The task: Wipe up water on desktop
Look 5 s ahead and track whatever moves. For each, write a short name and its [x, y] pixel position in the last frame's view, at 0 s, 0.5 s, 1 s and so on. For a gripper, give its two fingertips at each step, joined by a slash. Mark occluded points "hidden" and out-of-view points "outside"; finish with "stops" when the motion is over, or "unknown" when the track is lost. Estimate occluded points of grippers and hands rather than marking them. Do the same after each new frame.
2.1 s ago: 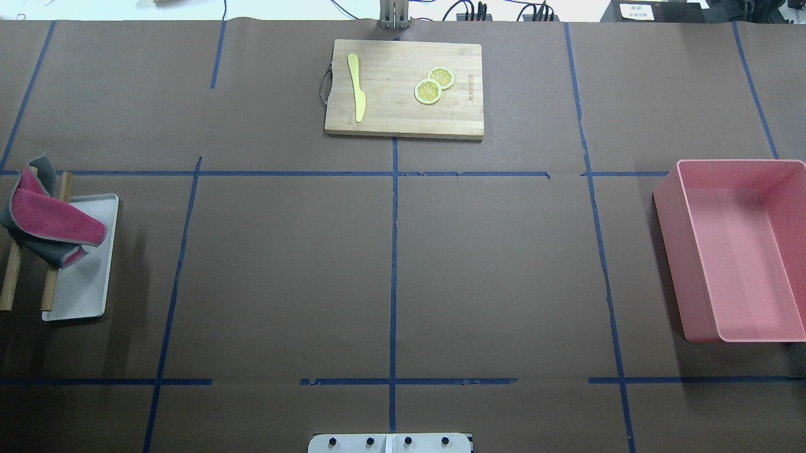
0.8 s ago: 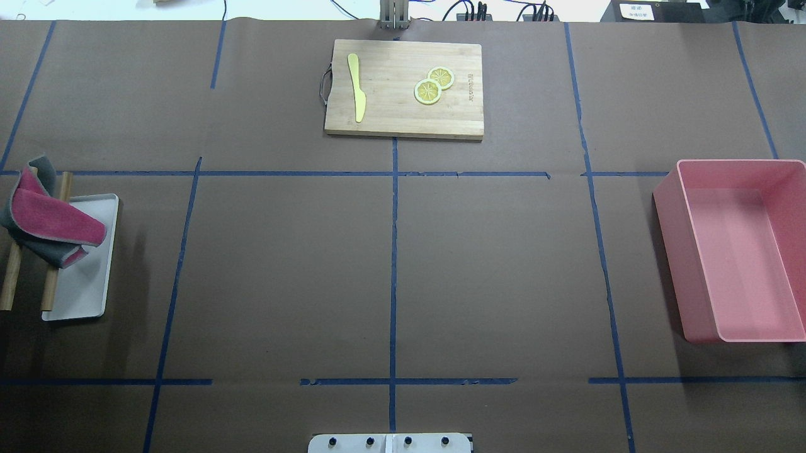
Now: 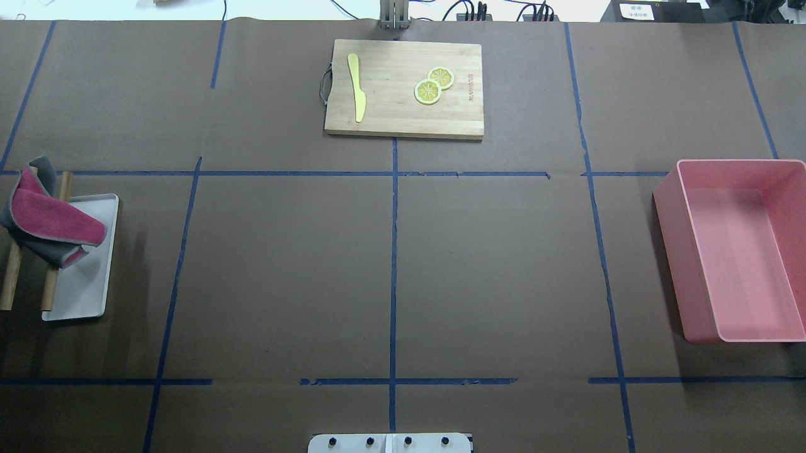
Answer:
gray and pink cloth: [50, 218] [50, 218] [50, 218] [51, 218] [51, 218] [52, 218] [52, 168] [53, 114] [132, 101] [238, 115] [313, 124]
robot's left gripper: outside outside outside/[6, 191] outside/[17, 197] [7, 204]/[12, 203] [10, 202]/[11, 201] outside [3, 85]/[4, 84] [91, 63]/[92, 62] [207, 89]/[208, 87] [306, 103]/[307, 102]
robot's right gripper: outside outside outside outside outside outside outside outside [766, 141]/outside [653, 123]/[692, 128] [554, 145]/[594, 141]

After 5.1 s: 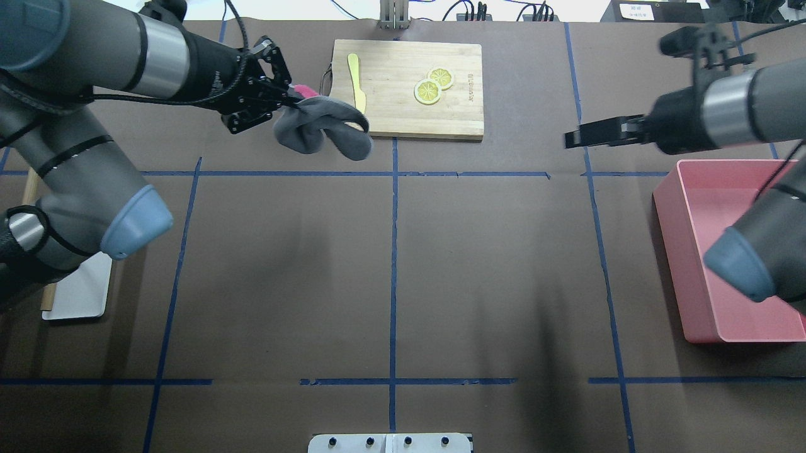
gray and pink cloth: [321, 125] [359, 144] [389, 183] [402, 205] [408, 216] [409, 218] [409, 220] [416, 218] [439, 220] [480, 224] [513, 220]
robot's left gripper: [311, 101]/[312, 100] [340, 117]/[341, 115] [375, 167]/[376, 166] [399, 195]/[401, 194] [403, 199]/[404, 198] [402, 199]/[403, 198] [398, 203]/[406, 194] [376, 214]/[413, 173] [355, 179]/[392, 135] [264, 120]/[304, 76] [142, 72]/[194, 43]
robot's right gripper: [539, 150]/[579, 145] [436, 208]/[476, 182] [418, 218]/[460, 187] [406, 228]/[448, 195] [406, 228]/[437, 204] [419, 218]/[422, 216] [419, 218]/[422, 216] [422, 216]/[425, 214] [451, 221]/[454, 219] [489, 222]/[492, 220] [522, 217]/[525, 216]

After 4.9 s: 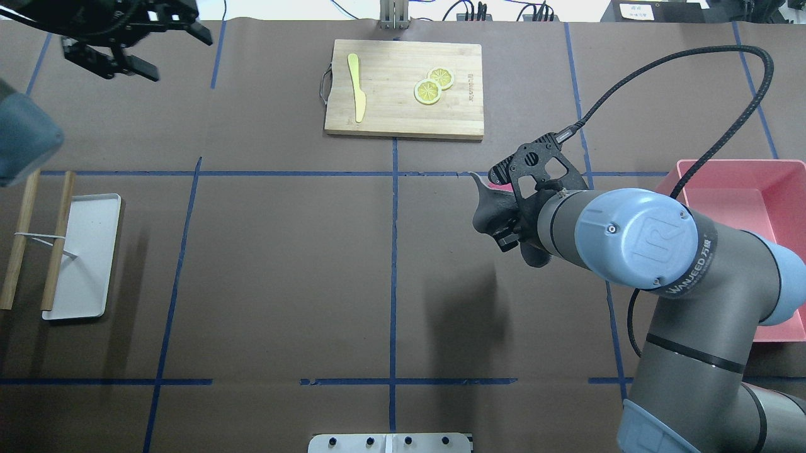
gray and pink cloth: [510, 219] [535, 230] [568, 246] [557, 255] [534, 270] [509, 293] [505, 287] [531, 250] [553, 230] [550, 235] [521, 266]
robot's left gripper: [162, 76]/[212, 43] [38, 81]/[97, 68] outside outside outside outside outside outside outside outside outside
robot's right gripper: [516, 216]/[519, 214] [549, 231]/[552, 229] [580, 237]/[582, 235] [565, 249]/[568, 248] [540, 262]/[543, 261] [504, 292]/[506, 291] [495, 289]/[498, 289] [532, 242]/[535, 241] [562, 216]/[564, 216] [551, 227]/[554, 227] [518, 263]/[520, 262]

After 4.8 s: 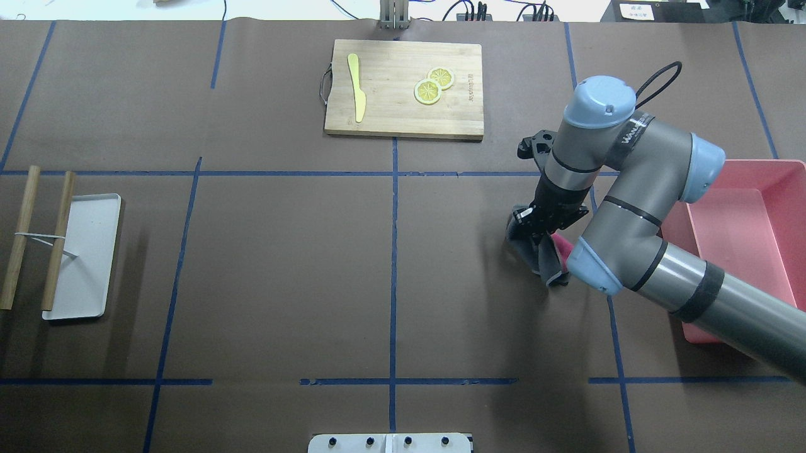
gray and pink cloth: [539, 245] [505, 277] [499, 238] [545, 172] [698, 197] [792, 230] [795, 236] [745, 255] stops
robot's right gripper: [534, 244]/[537, 244] [498, 279]/[500, 279] [496, 243]/[499, 243] [558, 163]/[562, 163] [697, 187]/[701, 187] outside outside outside outside outside outside

